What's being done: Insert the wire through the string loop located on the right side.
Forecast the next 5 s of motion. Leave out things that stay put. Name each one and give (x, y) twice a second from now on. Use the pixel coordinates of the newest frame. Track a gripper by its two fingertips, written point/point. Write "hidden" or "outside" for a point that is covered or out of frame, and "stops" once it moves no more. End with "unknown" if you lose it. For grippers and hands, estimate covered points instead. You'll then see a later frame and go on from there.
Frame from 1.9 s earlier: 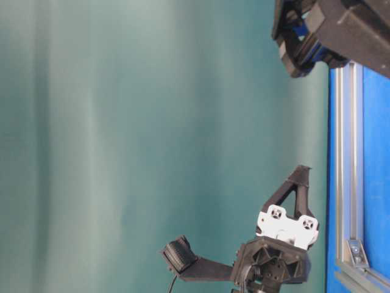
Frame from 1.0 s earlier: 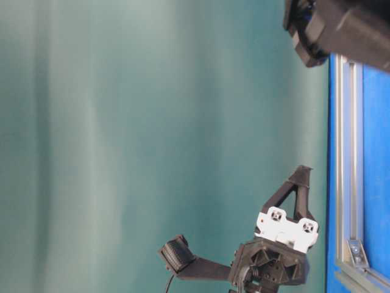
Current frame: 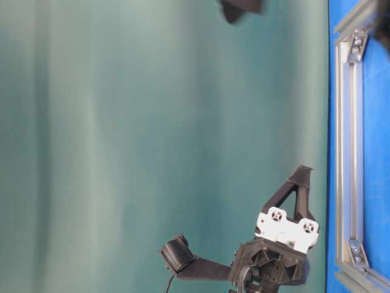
left gripper: (308, 167)/(307, 167) (310, 169)/(309, 169) (312, 171)/(311, 171) (314, 173)/(312, 173) (314, 173)/(313, 173) (315, 174)/(314, 174) stops

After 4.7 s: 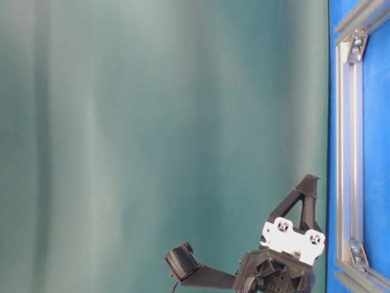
left gripper: (316, 176)/(314, 176) (316, 177)/(314, 177) (316, 177)/(314, 177) (316, 177)/(314, 177) (316, 177)/(314, 177) (316, 177)/(314, 177) (316, 177)/(314, 177) (316, 177)/(314, 177) (316, 177)/(314, 177) (328, 171)/(327, 171) (350, 144)/(348, 144)

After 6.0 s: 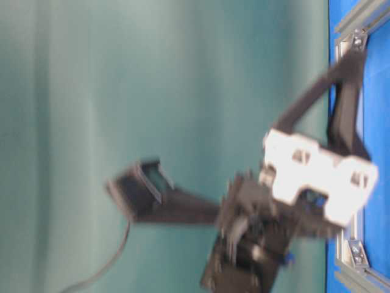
left gripper: (360, 53)/(358, 53) (362, 0)/(360, 0) outside outside outside outside outside outside outside outside outside

